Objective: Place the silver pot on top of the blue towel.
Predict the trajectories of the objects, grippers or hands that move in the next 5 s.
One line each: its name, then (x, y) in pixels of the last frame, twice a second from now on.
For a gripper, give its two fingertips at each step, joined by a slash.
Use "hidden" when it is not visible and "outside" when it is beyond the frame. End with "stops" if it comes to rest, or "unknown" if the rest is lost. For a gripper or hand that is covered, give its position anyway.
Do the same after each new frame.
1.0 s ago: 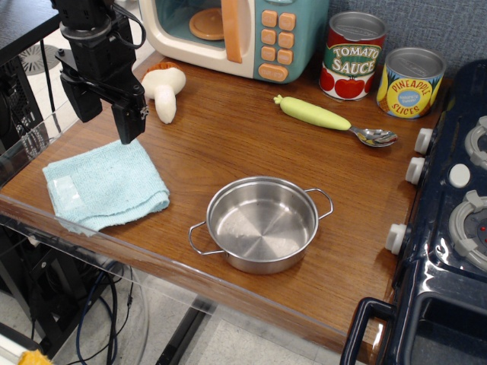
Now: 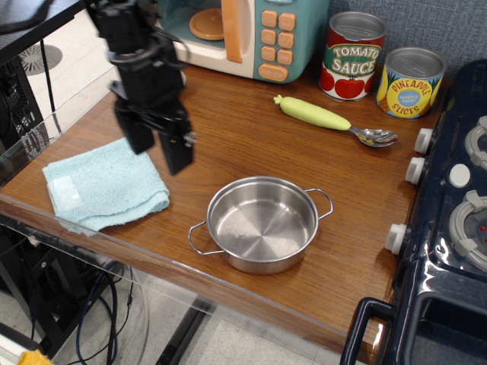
silver pot: (262, 224) (262, 224) (262, 224) (260, 223) (252, 214) (181, 180) (91, 169) (96, 177) (99, 171) stops
black robot gripper: (143, 151)/(180, 171) (206, 162)/(240, 190) (221, 183)/(253, 213) (225, 192)/(240, 208) (212, 188)/(224, 201) (141, 160)/(153, 173) (52, 153)/(65, 166) (57, 162)/(71, 175) (63, 156)/(77, 169) (56, 137)/(88, 151) (36, 116)/(78, 135)

